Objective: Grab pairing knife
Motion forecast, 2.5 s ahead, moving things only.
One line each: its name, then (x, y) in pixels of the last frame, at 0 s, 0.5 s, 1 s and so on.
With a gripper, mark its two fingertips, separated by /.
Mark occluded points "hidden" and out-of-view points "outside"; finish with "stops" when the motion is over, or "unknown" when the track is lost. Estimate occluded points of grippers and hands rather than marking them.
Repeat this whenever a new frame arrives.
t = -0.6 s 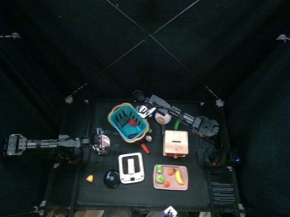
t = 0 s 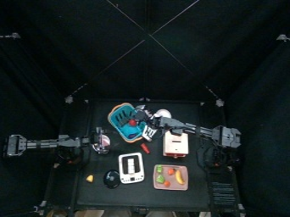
right gripper: (140, 142)/(135, 128) (145, 136)/(143, 125) (148, 131)/(146, 121) (147, 126)/(145, 118) (146, 124)/(143, 116) (146, 124)/(143, 116)

